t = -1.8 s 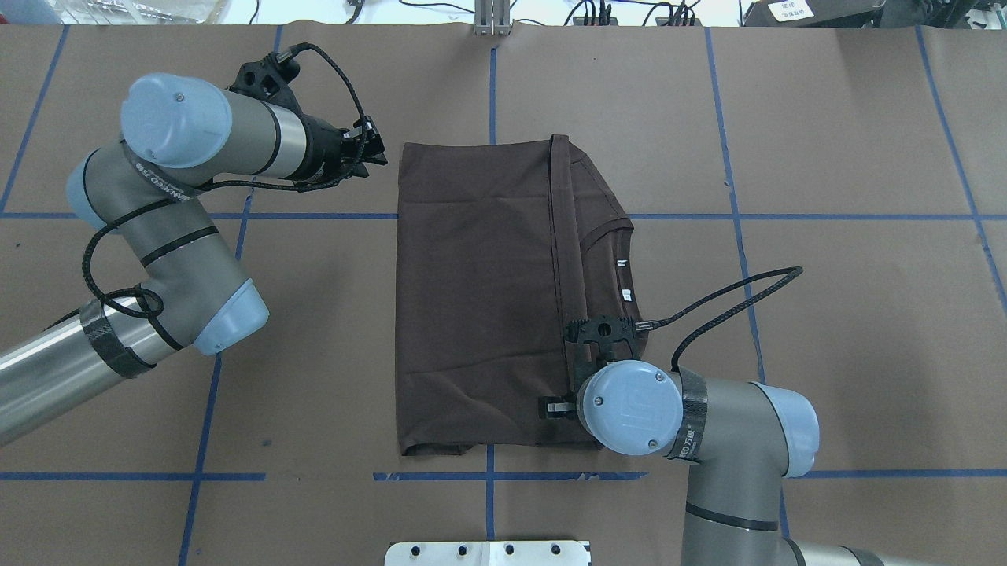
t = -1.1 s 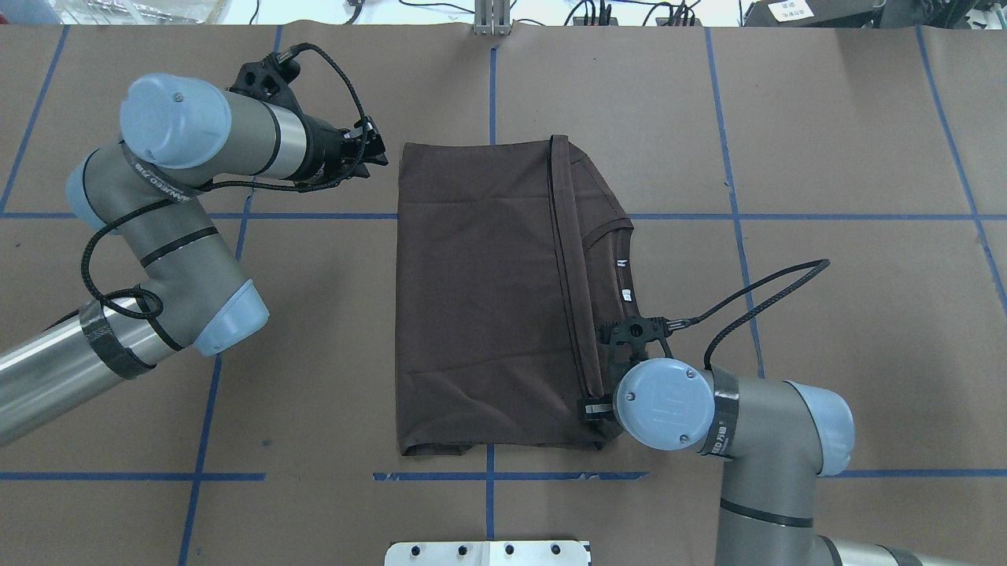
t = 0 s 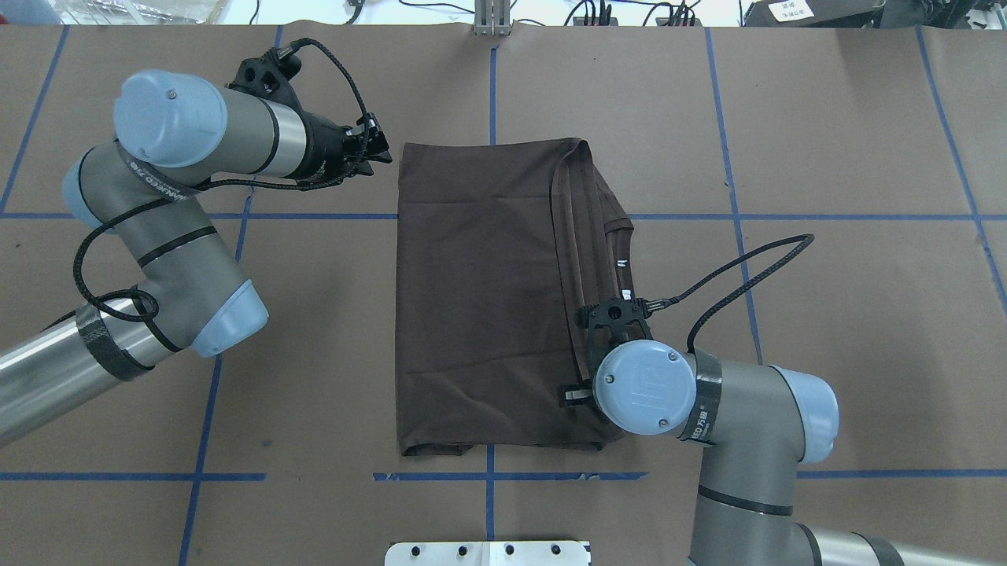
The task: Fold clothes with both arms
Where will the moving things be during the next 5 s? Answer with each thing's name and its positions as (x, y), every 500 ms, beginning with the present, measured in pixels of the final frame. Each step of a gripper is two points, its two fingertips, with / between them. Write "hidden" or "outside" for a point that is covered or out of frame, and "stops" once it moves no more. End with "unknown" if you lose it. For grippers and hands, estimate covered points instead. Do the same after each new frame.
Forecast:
robot's right gripper: (586, 394)/(647, 386) (588, 394)/(647, 385) (620, 392)/(679, 380) (654, 388)/(714, 373) (601, 333)/(660, 324) (588, 279)/(644, 270) (615, 268)/(671, 258) (589, 282)/(649, 289) (556, 338)/(601, 364) (562, 367)/(604, 399) (579, 376)/(621, 408)

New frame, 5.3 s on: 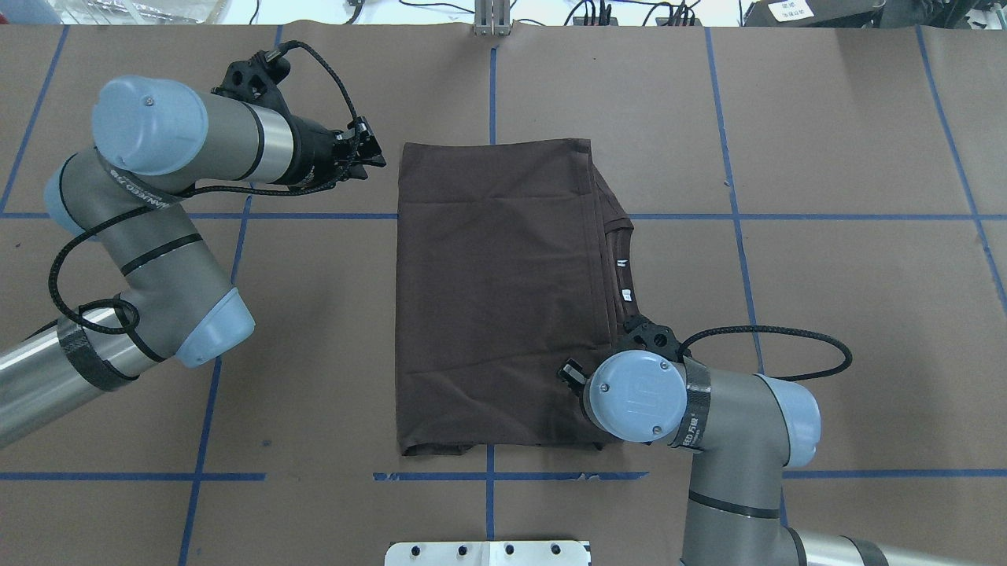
robot's left gripper: (365, 172)/(382, 160) (365, 171)/(382, 160) (366, 171)/(383, 159) (367, 171)/(383, 159) (366, 171)/(383, 159) (366, 171)/(383, 159) (366, 171)/(382, 159) (366, 170)/(382, 159) (366, 171)/(382, 159) (367, 170)/(383, 158) (369, 229)/(387, 214)
robot's right gripper: (580, 386)/(623, 418) (580, 395)/(620, 425) (593, 404)/(617, 422) (605, 416)/(606, 417) (603, 416)/(605, 418) (594, 409)/(621, 429) (591, 418)/(625, 443) (592, 422)/(622, 443) (599, 427)/(612, 436) (601, 425)/(603, 427) (595, 425)/(597, 426)

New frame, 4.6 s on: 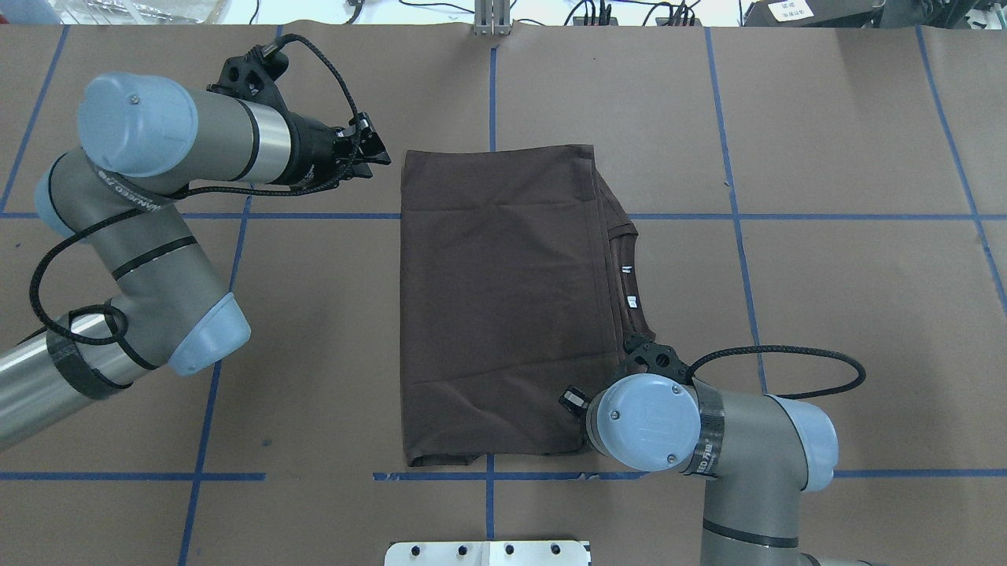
dark brown T-shirt: (516, 303) (514, 303) (514, 303) (514, 303) (514, 303) (514, 303) (516, 311) (518, 322) (519, 328) (519, 293) (522, 269)
robot's left gripper: (369, 172)/(386, 160) (366, 268)/(386, 253) (367, 390)/(390, 372) (382, 441)/(407, 423) (390, 455)/(416, 438) (402, 454)/(413, 447) (408, 448)/(409, 448) (402, 452)/(403, 452) (399, 420)/(400, 419) (403, 301)/(404, 300) (406, 224)/(407, 223)
robot's right gripper: (598, 425)/(600, 426) (595, 425)/(597, 427) (593, 426)/(596, 427) (594, 426)/(596, 428) (594, 426)/(596, 428) (593, 426)/(595, 428) (594, 426)/(596, 428) (598, 435)/(600, 436) (609, 420)/(611, 422) (603, 310)/(604, 312) (596, 242)/(598, 244)

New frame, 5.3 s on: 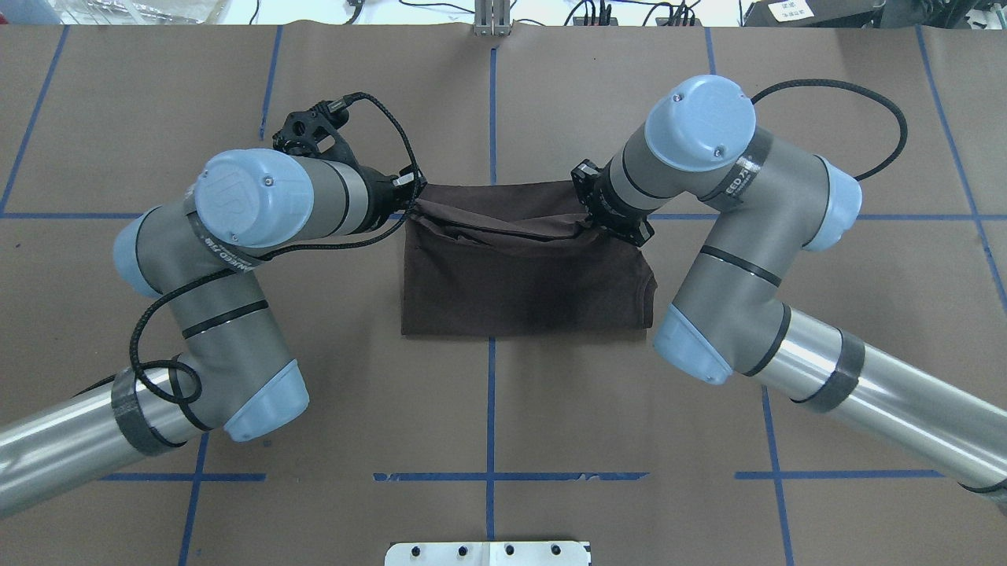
dark brown T-shirt: (526, 261) (509, 244) (493, 227) stops
robot's left gripper: (407, 200)/(408, 200) (388, 123)/(390, 122) (341, 106)/(387, 85) (216, 109)/(271, 110) outside outside outside outside outside outside outside
robot's right gripper: (592, 220)/(594, 222) (580, 142)/(598, 156) (607, 92)/(653, 123) (721, 95)/(771, 119) (900, 93)/(955, 105) outside outside outside outside outside outside

